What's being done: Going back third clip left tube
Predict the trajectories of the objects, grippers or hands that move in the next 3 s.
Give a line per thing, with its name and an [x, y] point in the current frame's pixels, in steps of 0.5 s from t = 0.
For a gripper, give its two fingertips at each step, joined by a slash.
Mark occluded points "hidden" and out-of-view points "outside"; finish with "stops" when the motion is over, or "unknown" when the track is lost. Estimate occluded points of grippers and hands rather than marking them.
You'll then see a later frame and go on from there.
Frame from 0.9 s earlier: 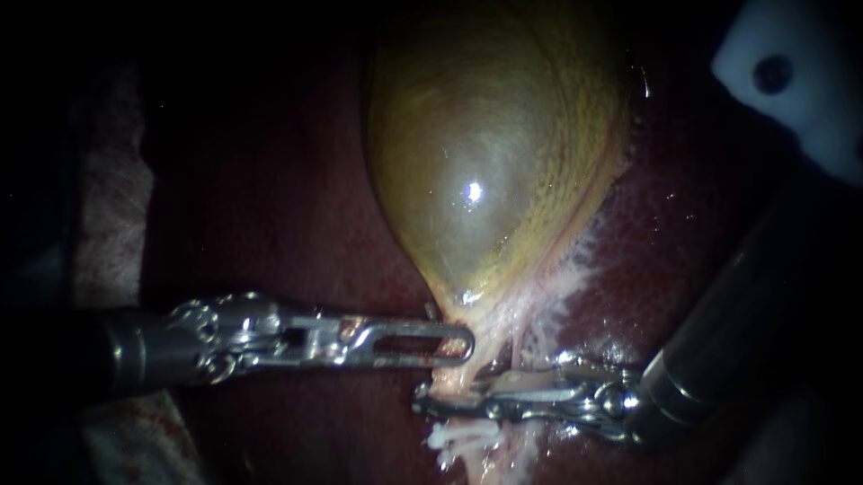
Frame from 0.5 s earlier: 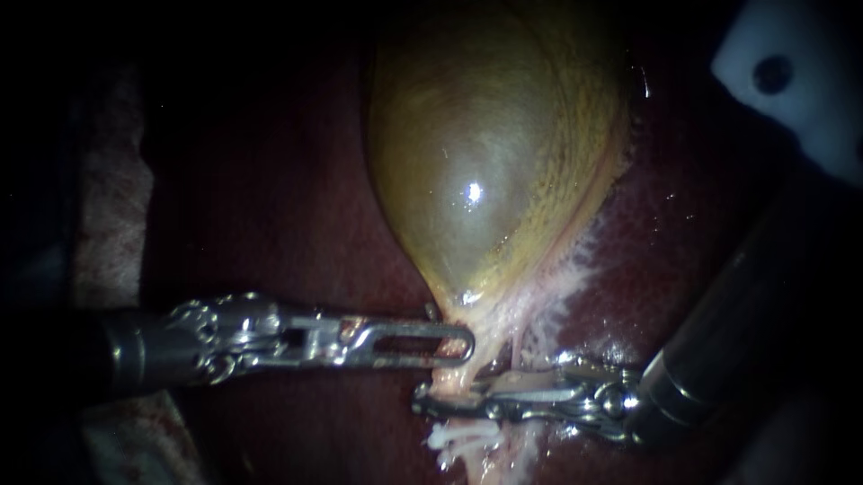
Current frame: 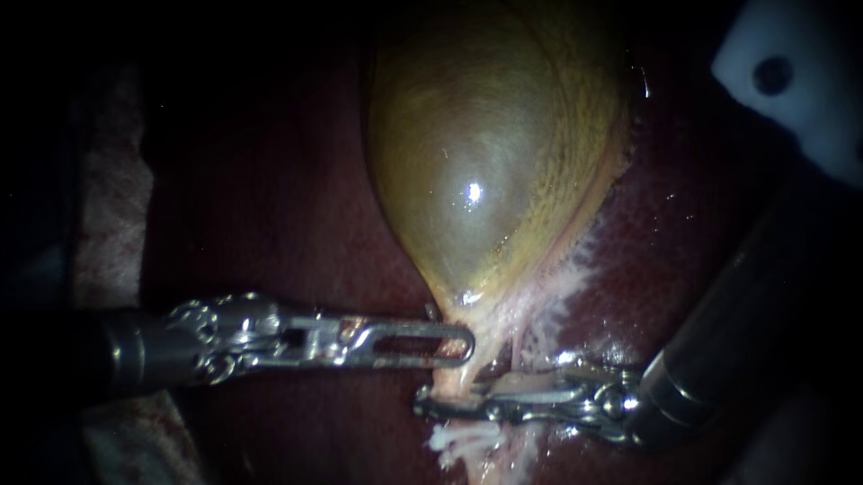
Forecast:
white surgical clip: [454, 399] [456, 395] [455, 395] [454, 395] [454, 395] [455, 394] [472, 390]
left gripper: [473, 345]/[467, 338] [473, 345]/[467, 338] [473, 345]/[467, 338] [473, 345]/[467, 338] [473, 345]/[467, 338] [473, 343]/[467, 337] [491, 341]/[484, 334]
right gripper: [421, 392]/[418, 410] [436, 386]/[424, 424] [464, 382]/[448, 429] [505, 366]/[488, 421] [560, 330]/[542, 395] [590, 307]/[573, 380] [596, 303]/[579, 377]

